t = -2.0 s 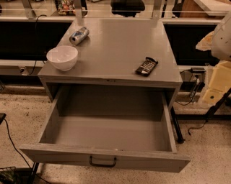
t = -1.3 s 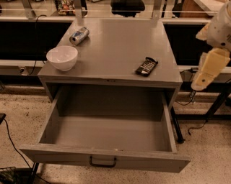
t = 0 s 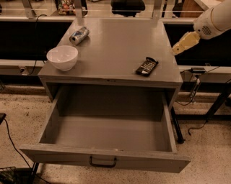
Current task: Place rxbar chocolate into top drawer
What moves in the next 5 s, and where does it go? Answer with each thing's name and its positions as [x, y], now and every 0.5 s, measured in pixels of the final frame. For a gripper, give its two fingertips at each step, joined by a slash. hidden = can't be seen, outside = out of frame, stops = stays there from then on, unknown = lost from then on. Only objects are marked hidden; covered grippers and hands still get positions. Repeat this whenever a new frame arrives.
robot gripper with yellow fingers: [172, 52]/[193, 22] [170, 54]/[190, 25] [160, 60]/[180, 33] [152, 66]/[171, 41] [148, 71]/[165, 47] [144, 75]/[160, 51] [140, 77]/[156, 52] [138, 74]/[147, 58] [137, 73]/[144, 60] [136, 73]/[144, 60] [136, 70]/[142, 57]

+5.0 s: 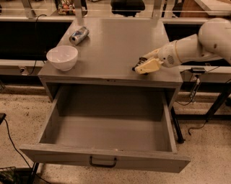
black rxbar chocolate bar: [143, 66] [142, 56] [140, 55] [136, 62] [126, 84] [124, 95] [118, 109] [115, 122] [117, 129] [116, 128] [117, 127]
robot gripper with yellow fingers: [136, 70]/[142, 57] [136, 60]/[142, 45] [134, 60]/[138, 43] [130, 68]/[134, 51] [119, 90]/[124, 73] [117, 103]/[122, 84] [111, 116]/[117, 96] [108, 130]/[115, 112] [110, 135]/[117, 119] [109, 135]/[115, 118] [110, 137]/[117, 116]

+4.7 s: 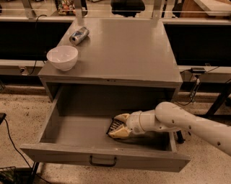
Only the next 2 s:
black rxbar chocolate bar: [116, 128] [117, 126] [119, 124] [119, 125] [119, 127]
robot gripper with yellow fingers: [109, 134]/[114, 118] [110, 138]/[118, 115] [112, 141]/[121, 111] [113, 141]/[124, 108] [116, 143]/[125, 103]

